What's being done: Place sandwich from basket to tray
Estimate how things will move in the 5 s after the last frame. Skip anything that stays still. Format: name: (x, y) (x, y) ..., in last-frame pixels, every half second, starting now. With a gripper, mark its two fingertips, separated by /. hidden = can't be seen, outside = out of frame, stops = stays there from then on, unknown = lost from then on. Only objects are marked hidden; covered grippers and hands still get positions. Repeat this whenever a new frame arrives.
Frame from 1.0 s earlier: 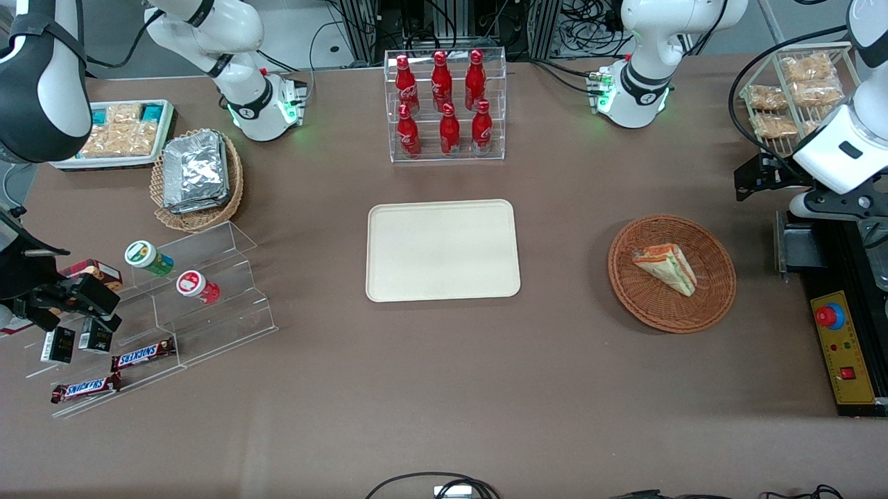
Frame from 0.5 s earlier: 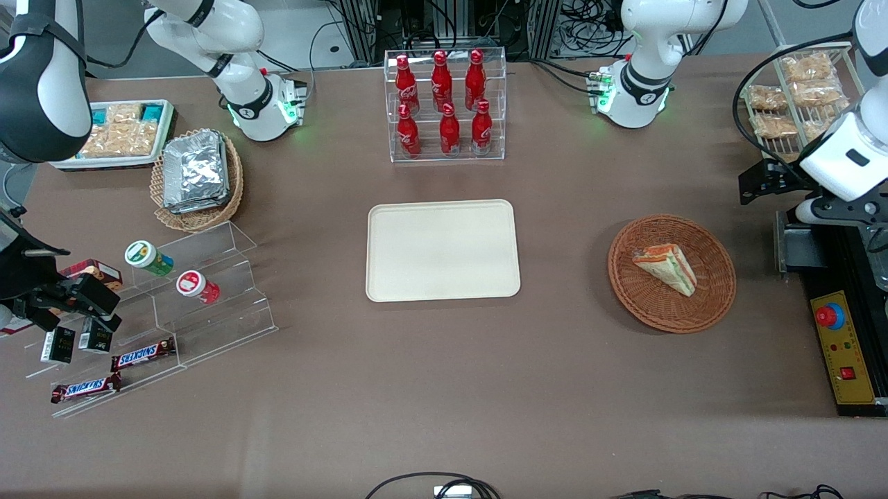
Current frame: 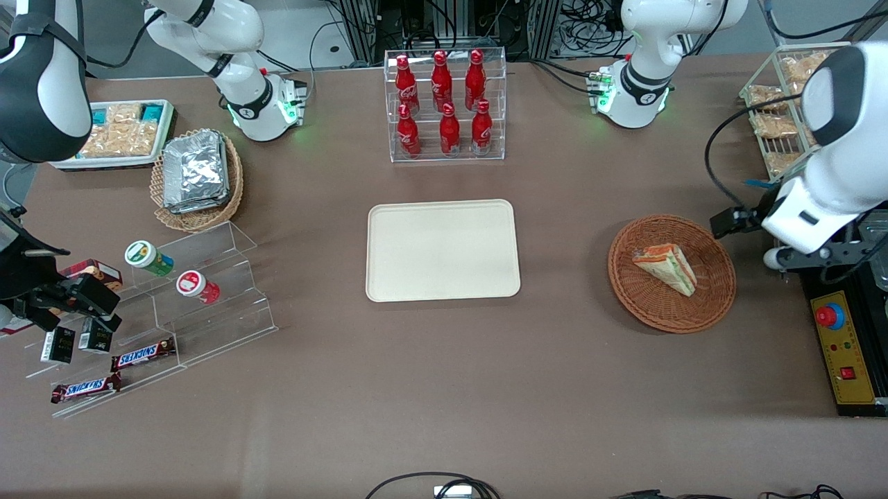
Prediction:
wrapped triangular sandwich: (667, 266) (667, 266) (667, 266) (667, 266) (667, 266) (669, 265) (672, 265) (686, 264) (692, 258) (638, 256) (584, 253)
gripper: (717, 235)/(768, 230) (691, 256)/(731, 239) (670, 263)/(701, 240) (662, 264)/(687, 241) (657, 270)/(679, 246) (664, 270)/(679, 251) (668, 266)/(674, 258) (682, 261)/(687, 257) (702, 254)/(710, 250) (640, 250)/(649, 248) (576, 233)/(584, 233)

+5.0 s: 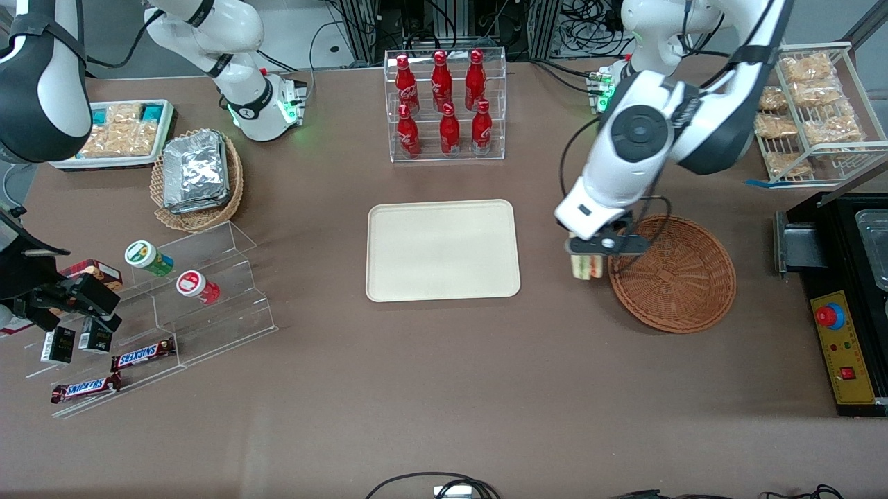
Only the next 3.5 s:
wrapped triangular sandwich: (588, 254) (527, 247) (494, 241) (483, 238) hidden hidden (483, 238) (483, 238)
gripper: (580, 234)/(589, 233) (521, 232)/(529, 232) (489, 236)/(496, 236) (481, 232)/(486, 232) (472, 230)/(497, 232) (480, 247)/(518, 244) (552, 280)/(593, 266) (619, 267)/(668, 255)

